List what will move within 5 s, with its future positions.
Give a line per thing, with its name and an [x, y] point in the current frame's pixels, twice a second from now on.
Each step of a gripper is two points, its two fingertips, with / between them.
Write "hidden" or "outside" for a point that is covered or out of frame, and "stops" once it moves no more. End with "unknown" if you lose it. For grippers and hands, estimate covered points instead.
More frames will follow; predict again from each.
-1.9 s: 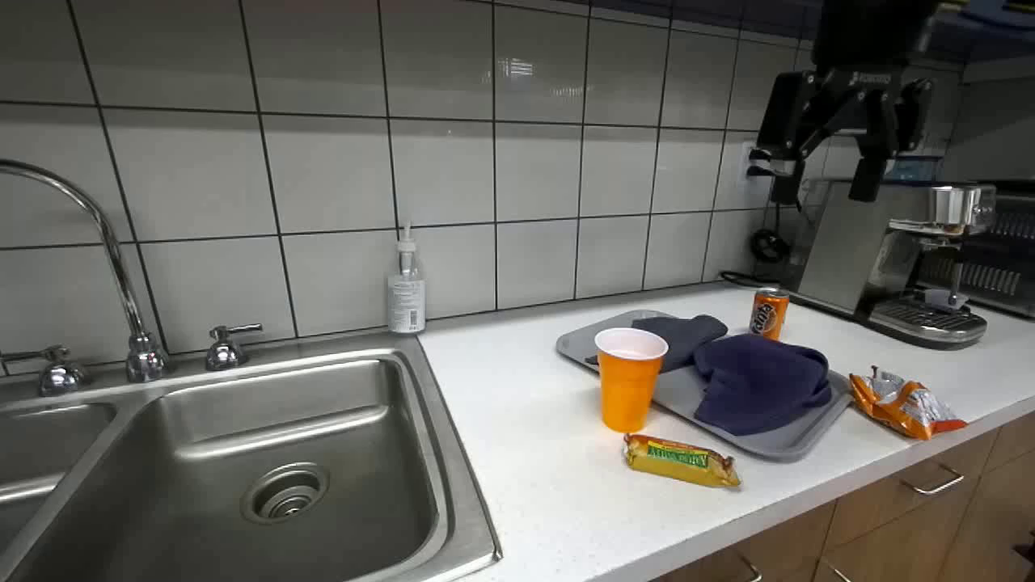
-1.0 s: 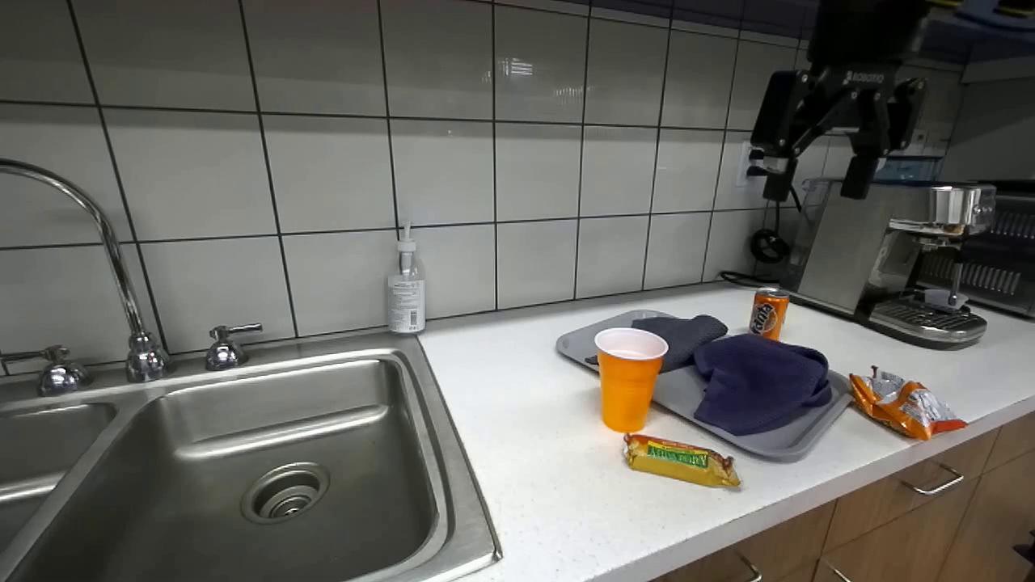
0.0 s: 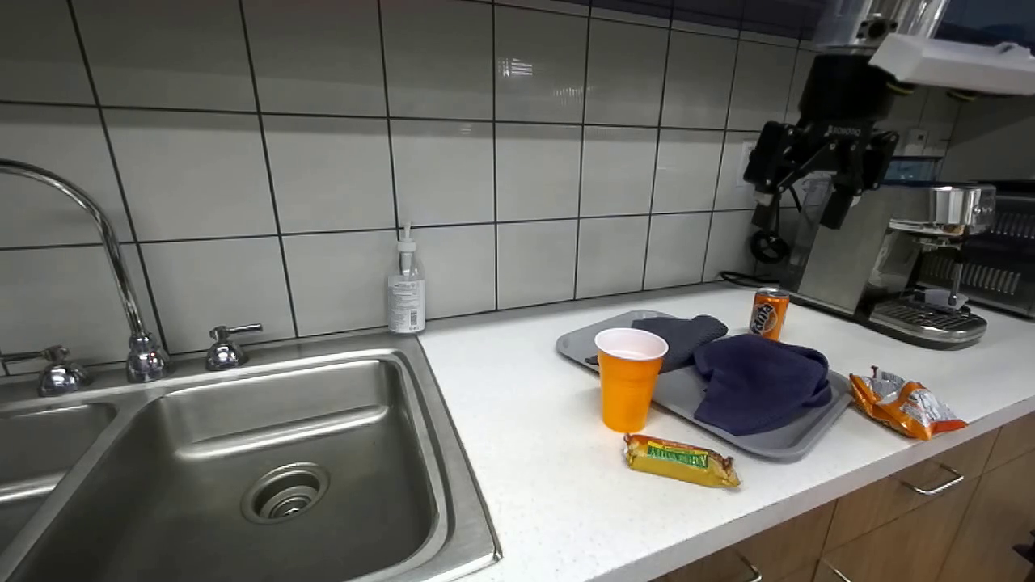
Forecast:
gripper: [825, 225]/[764, 227] [816, 248]/[761, 252] [805, 273]/[752, 278] [800, 297]/[750, 305] [807, 316]/[761, 330] [809, 335]/[764, 350] [801, 345]/[758, 361] [794, 349]/[753, 365] [790, 354]/[749, 371] [779, 366]/[758, 375] [770, 369]/[766, 370]

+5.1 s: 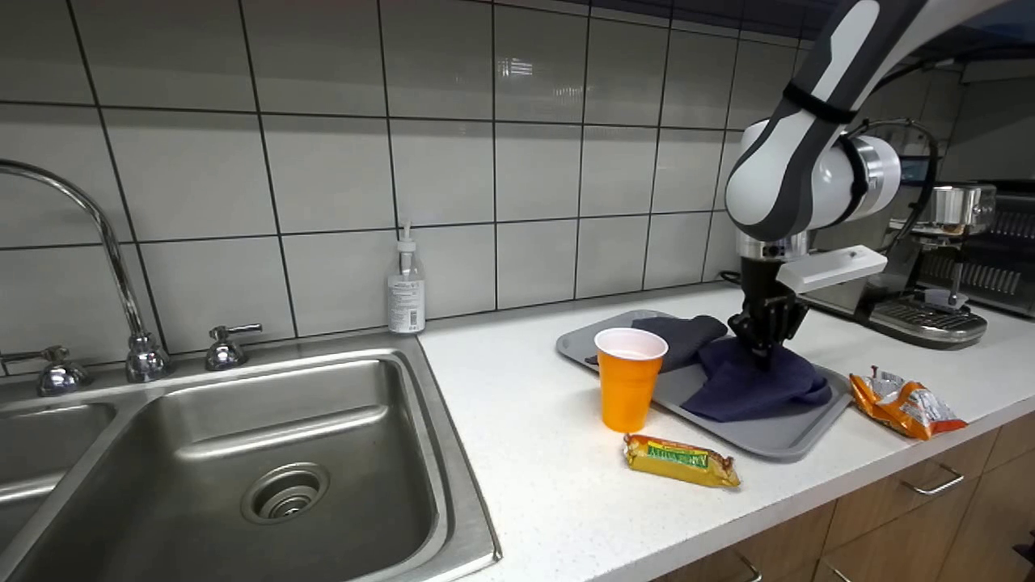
navy blue cloth: [755, 378] [753, 360] [770, 332] [800, 313] [836, 302] [875, 296] [907, 288] [915, 298] [912, 310] [909, 321] [906, 344]
gripper: [769, 368]/[766, 369] [765, 340]/[761, 341] [781, 310]/[777, 311] [813, 290]/[809, 291] [850, 283]/[845, 284] [889, 279]/[884, 279] [921, 269]/[916, 269] [927, 278]/[921, 279] [921, 294]/[915, 295] [923, 306]/[917, 307] [927, 312]/[907, 313]

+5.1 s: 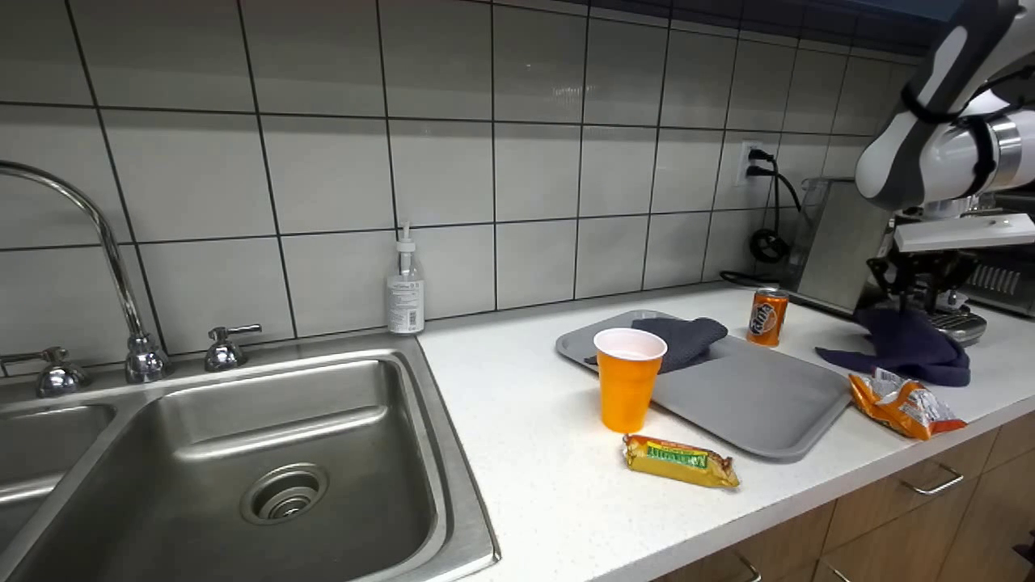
gripper: [929, 311]/[904, 312] [941, 295]/[881, 300] [923, 289]/[860, 294] [900, 291]/[837, 295] [866, 298]/[804, 301] [822, 304]/[763, 306] [786, 311]/[728, 310] [764, 324]/[707, 321] [751, 336]/[697, 332] [734, 342]/[682, 337] [716, 344]/[667, 339]

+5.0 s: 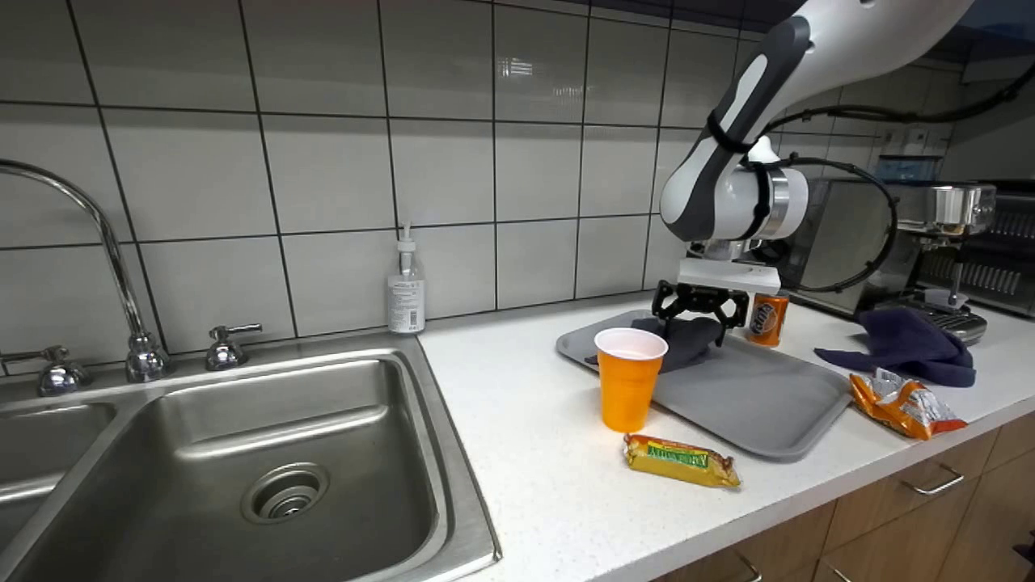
dark grey cloth: [668, 343] [669, 341] [669, 340] [678, 333] [692, 319] [707, 304] [726, 286] [752, 265] [785, 254] [827, 248] [857, 251]
gripper: [716, 344]/[667, 339] [694, 345]/[673, 343] [683, 337]/[680, 337] [689, 315]/[686, 315] [704, 286]/[701, 285] [721, 264]/[718, 263] [740, 242]/[737, 241] [766, 221]/[762, 220] [804, 208]/[800, 208] [847, 203]/[843, 203] [874, 206]/[870, 206]

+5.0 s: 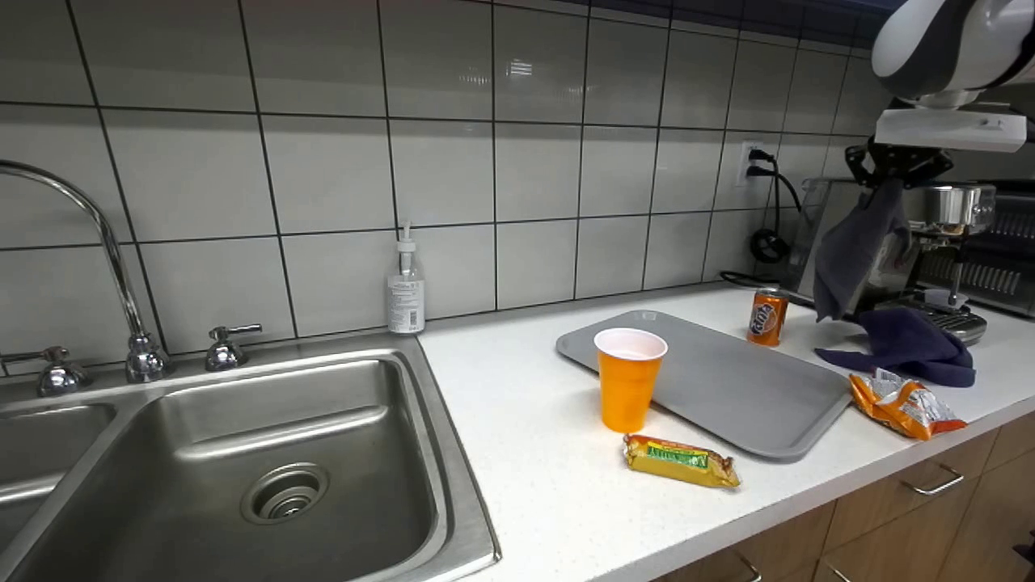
dark grey cloth: [857, 251] [868, 266] [876, 280] [885, 294] [892, 305] [891, 313] stops
gripper: [874, 206]/[870, 206] [885, 220]/[881, 220] [890, 236]/[886, 235] [899, 254]/[894, 253] [904, 269]/[899, 269] [918, 274]/[896, 273] [934, 266]/[875, 263] [908, 260]/[845, 258] [876, 257]/[816, 255] [852, 265]/[794, 263] [839, 280]/[782, 278]

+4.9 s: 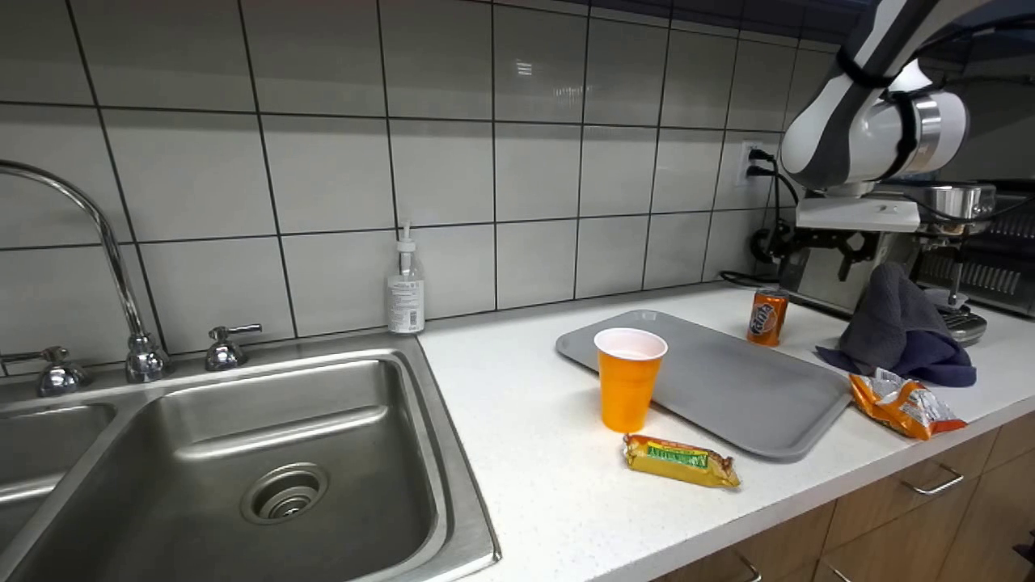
orange soda can: [767, 317] [767, 317] [767, 317] [767, 317] [767, 317] [768, 317] [770, 316] [771, 315] [771, 306] [758, 304] [733, 312]
gripper: [840, 277]/[783, 275] [830, 293]/[774, 291] [826, 299]/[771, 296] [817, 304]/[763, 300] [810, 310]/[757, 306] [803, 312]/[754, 308] [792, 314]/[759, 312] [793, 313]/[760, 310] [793, 304]/[759, 301] [781, 302]/[746, 298] [750, 310]/[715, 307]

